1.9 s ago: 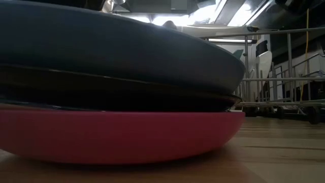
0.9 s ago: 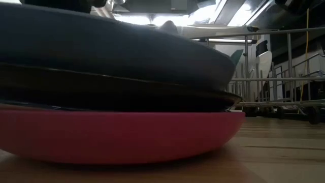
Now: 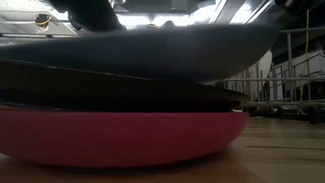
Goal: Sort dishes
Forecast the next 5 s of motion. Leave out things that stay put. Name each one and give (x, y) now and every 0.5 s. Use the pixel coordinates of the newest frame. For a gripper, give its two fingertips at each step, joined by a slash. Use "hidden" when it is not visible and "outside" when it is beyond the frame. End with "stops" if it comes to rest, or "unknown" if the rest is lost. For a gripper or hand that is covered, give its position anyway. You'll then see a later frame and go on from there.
purple plate: hidden hidden hidden (178, 55) (198, 6) (179, 0) (182, 0) (187, 0) (191, 0) (193, 0) (194, 1)
blue-grey plate: (142, 56) (129, 51) (121, 45) (122, 51) (132, 47) (127, 52) stops
left gripper: (94, 48)/(131, 53) (74, 51)/(104, 53) (74, 46)/(104, 46) (86, 43)/(109, 43) outside outside outside outside outside outside outside

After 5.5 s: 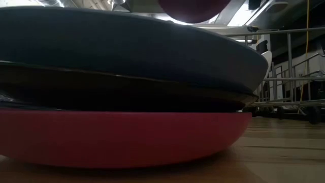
purple plate: (194, 1) (191, 1) (188, 0) (212, 1) (224, 1) (223, 0) (222, 0) (239, 5) (262, 15) (282, 24) (290, 33)

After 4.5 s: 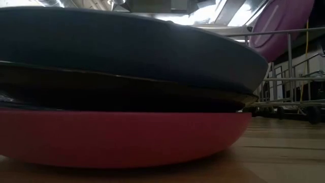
purple plate: (282, 24) (290, 33) (292, 38) (291, 52) (289, 58) (286, 60) (284, 62) stops
left gripper: outside outside outside outside outside outside outside (61, 25)/(99, 25) (22, 32)/(60, 32) (27, 39)/(67, 39) (47, 43)/(85, 43)
right gripper: outside outside (287, 4)/(297, 6) (290, 9)/(309, 15) outside outside outside outside outside outside outside

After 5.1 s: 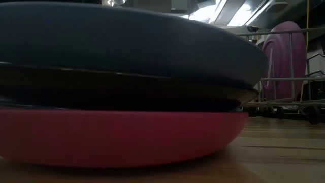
blue-grey plate: (127, 47) (132, 42) (204, 49) (192, 15) (181, 6) (182, 5) (187, 0) hidden hidden hidden hidden
left gripper: (51, 43)/(89, 43) (76, 43)/(104, 43) (124, 41)/(141, 41) outside outside outside outside outside outside outside outside

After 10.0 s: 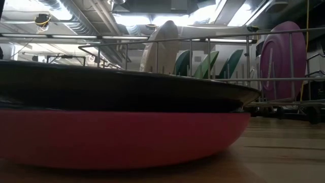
blue-grey plate: hidden hidden hidden hidden hidden hidden hidden hidden (177, 0) (190, 0) (231, 0)

